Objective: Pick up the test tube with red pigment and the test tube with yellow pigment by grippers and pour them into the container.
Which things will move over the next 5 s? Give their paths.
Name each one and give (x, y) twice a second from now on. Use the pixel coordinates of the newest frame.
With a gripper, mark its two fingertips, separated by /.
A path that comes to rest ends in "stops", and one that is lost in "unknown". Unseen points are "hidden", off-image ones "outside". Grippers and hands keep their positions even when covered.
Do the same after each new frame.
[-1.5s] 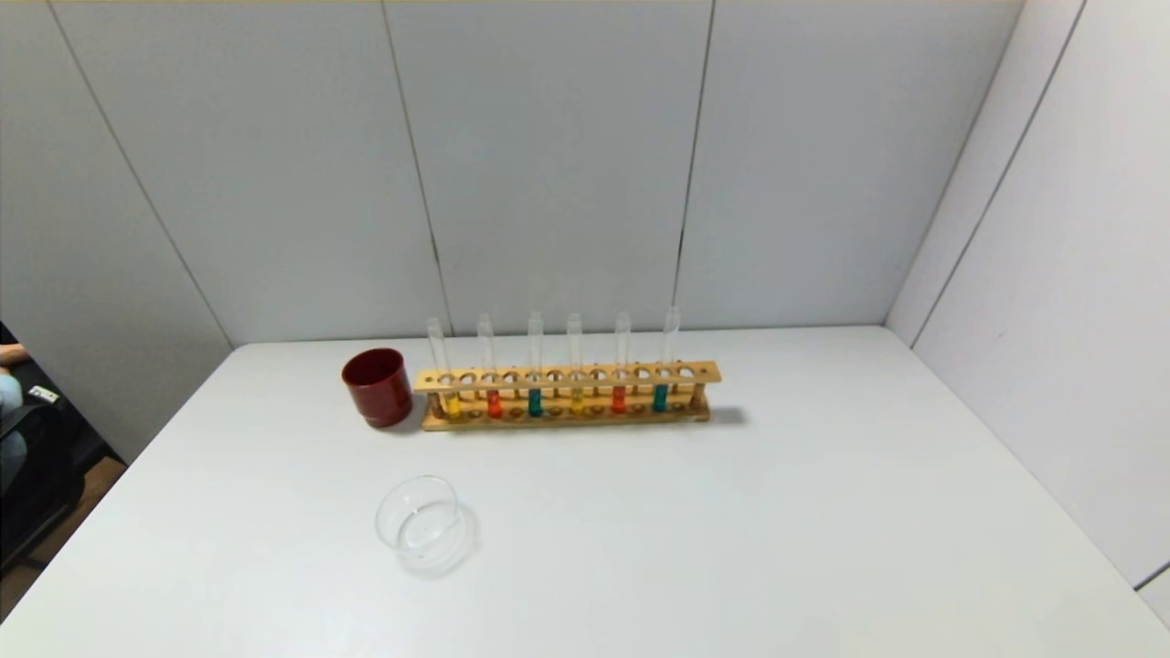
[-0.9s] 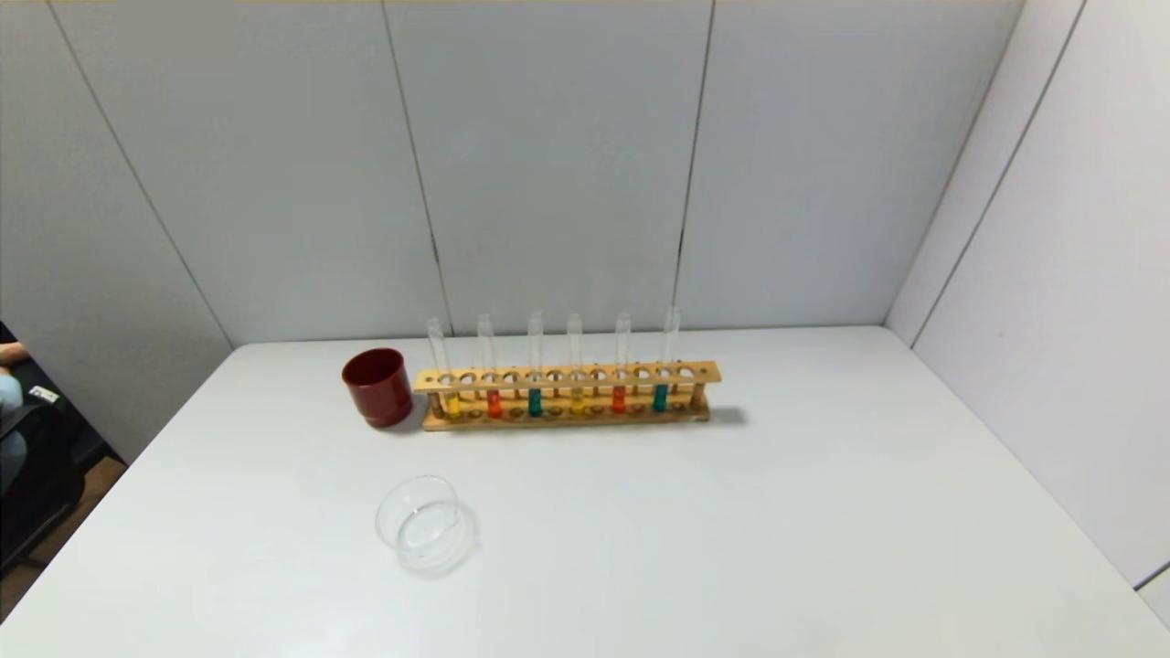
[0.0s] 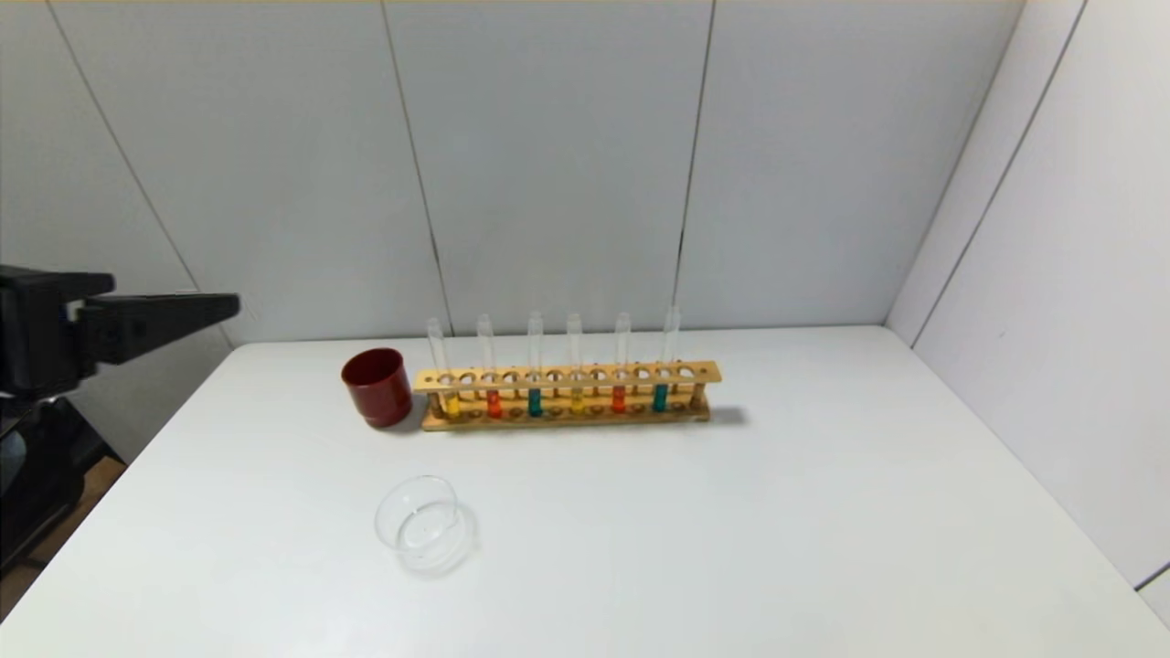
test tube with yellow pigment: (444, 367) (444, 367) (444, 367) (444, 367) (444, 367) (444, 367) (444, 367) (439, 357) (414, 301) (360, 257) (265, 298)
robot's left gripper: (124, 268)/(240, 282) (270, 290)/(362, 290) (339, 325)/(417, 324) (378, 338)/(447, 339) (395, 348)/(461, 349) (404, 346)/(468, 347) (434, 347)/(466, 349) (444, 350)/(455, 350) (419, 287)/(430, 288) (355, 217)/(369, 218) (271, 279)/(288, 284)

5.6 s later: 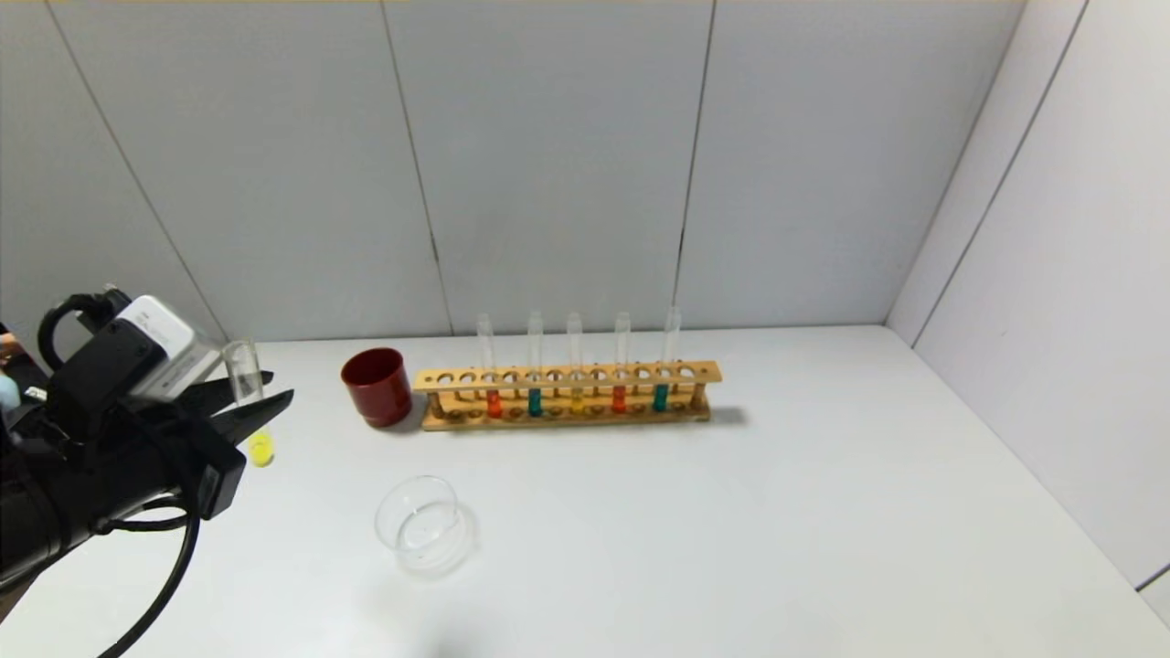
test tube with yellow pigment: (250, 402) (261, 445) (280, 451) (295, 444) (312, 440) (328, 436) (339, 432) (347, 428) (350, 425) (354, 423) (360, 414)
robot's left gripper: (265, 379)/(280, 390) (292, 426)/(301, 441) (313, 435)/(319, 450) (315, 431)/(317, 446) (337, 414)/(339, 427) (351, 424)/(351, 438) (357, 417)/(356, 430) (365, 418)/(363, 430) (371, 418)/(369, 430) (372, 417)/(369, 429) (377, 409)/(373, 420)

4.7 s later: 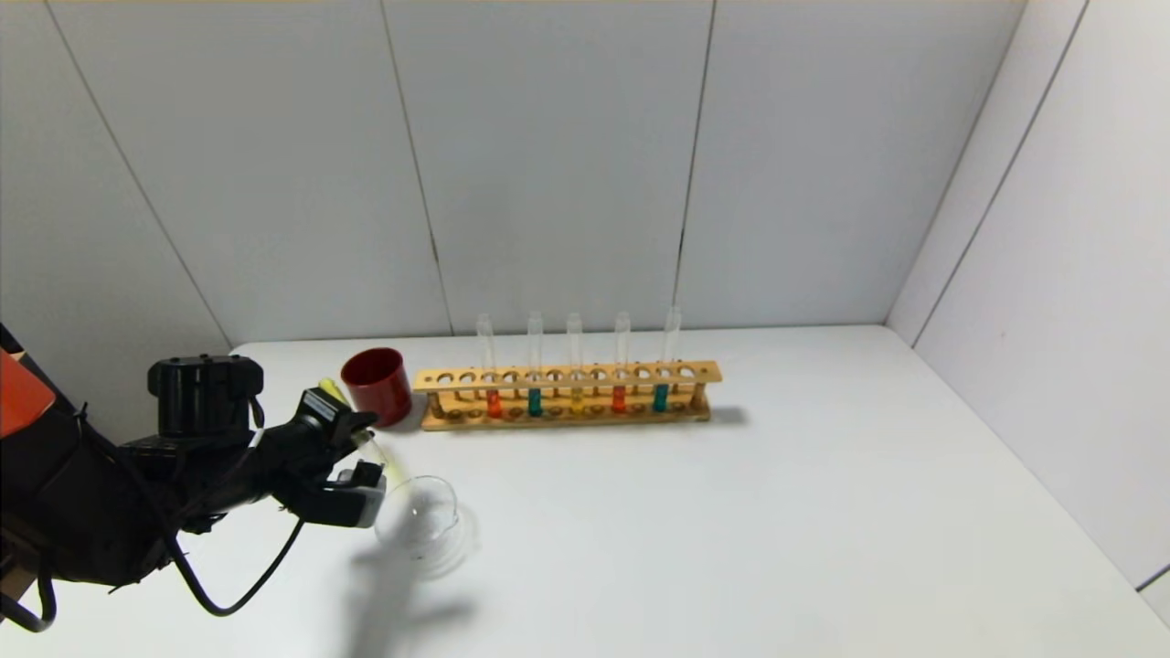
test tube with yellow pigment: (355, 422) (362, 410) (367, 403) (369, 394) (367, 384) (360, 371) (343, 343) (326, 315) (325, 300) (337, 297) (349, 295)
robot's left gripper: (373, 417)/(369, 429) (381, 404)/(377, 415) (385, 394)/(380, 405) (385, 389)/(380, 399) (385, 376)/(379, 385) (381, 368)/(376, 378) (325, 312)/(325, 325) (303, 292)/(313, 303) (327, 252)/(340, 257) (328, 243)/(340, 245) (348, 266)/(360, 267)

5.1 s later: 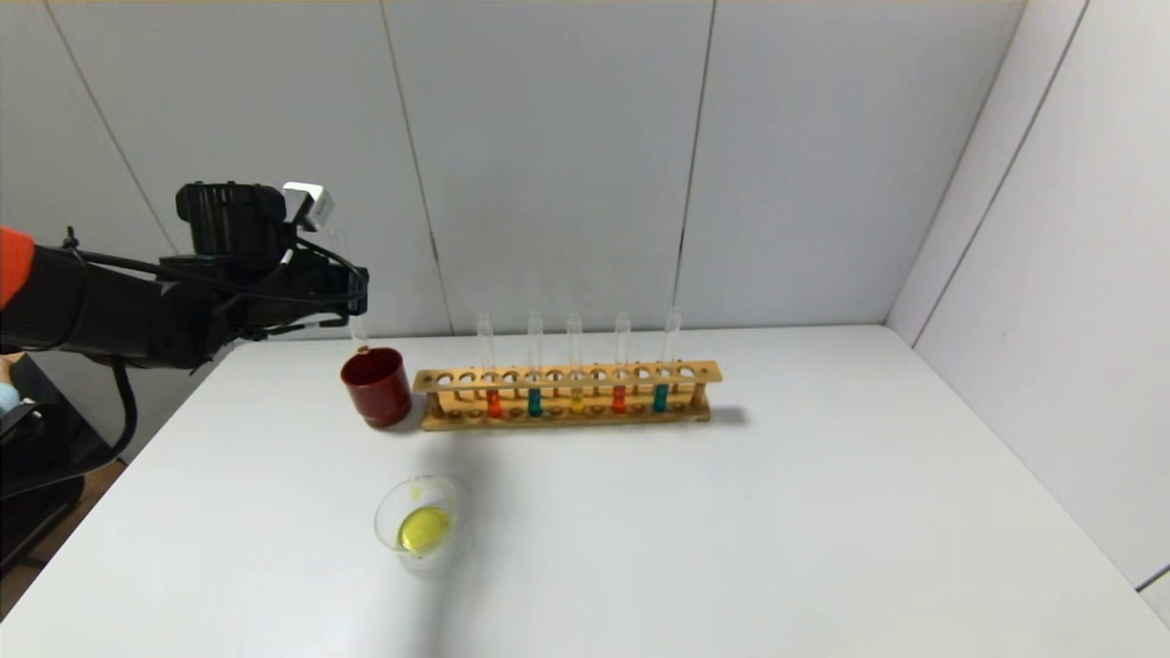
test tube with yellow pigment: (351, 294) (360, 316) (368, 336) (374, 344) (377, 355) (378, 358) (378, 358) (378, 358) hidden hidden hidden
robot's left gripper: (350, 269)/(362, 271) (363, 292)/(375, 293) (374, 305)/(385, 307) (374, 308)/(389, 310) (350, 302)/(407, 308) (319, 270)/(393, 279) (337, 314)/(420, 324) (394, 323)/(473, 323) (432, 339)/(505, 346) (443, 340)/(511, 345) (451, 340)/(509, 345)

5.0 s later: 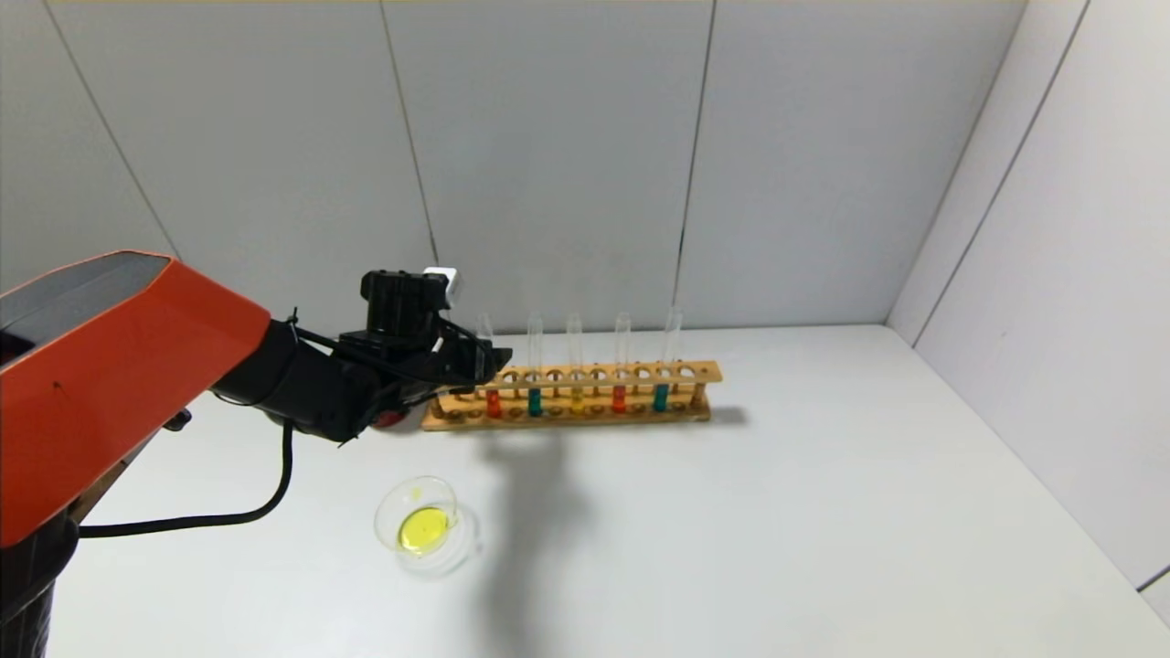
test tube with red pigment: (490, 366) (486, 365) (483, 349) (430, 337) (378, 324) (328, 324) (336, 371) (328, 402) (330, 418) (336, 431) (341, 433)
robot's left gripper: (451, 340)/(509, 345) (480, 347)/(492, 349) (480, 331)/(490, 333) (452, 268)/(464, 271) (400, 273)/(414, 277) (332, 314)/(345, 321) (339, 353)/(349, 364) (346, 399)/(352, 413) (345, 420)/(347, 435) (348, 429)/(348, 443) (346, 430)/(345, 444)

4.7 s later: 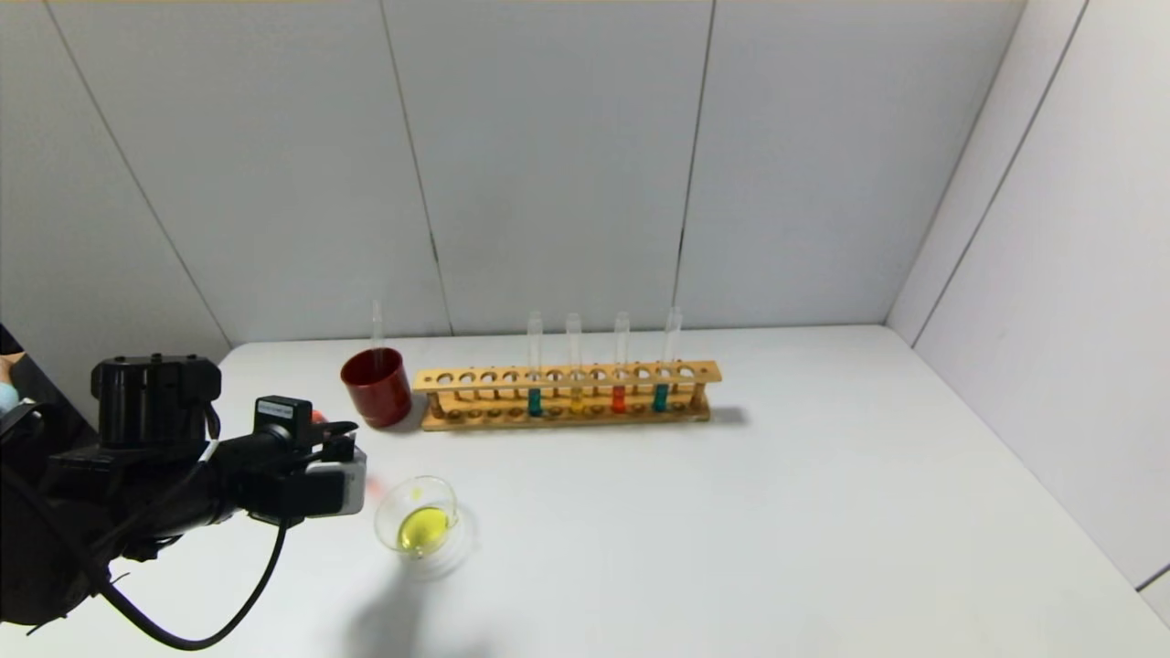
test tube with red pigment: (338, 435) (343, 433) (347, 430) (351, 428) (357, 426) (363, 426) (368, 424) (369, 420) (371, 416) (374, 409) (375, 401)
robot's left gripper: (348, 426)/(348, 440) (346, 431)/(344, 444) (350, 433)/(347, 446) (364, 414)/(362, 427) (371, 415)/(368, 427) (372, 419)/(367, 430) (382, 422)/(377, 432) (383, 418)/(377, 428) (384, 407)/(378, 417) (385, 405)/(379, 414) (386, 398)/(380, 407)

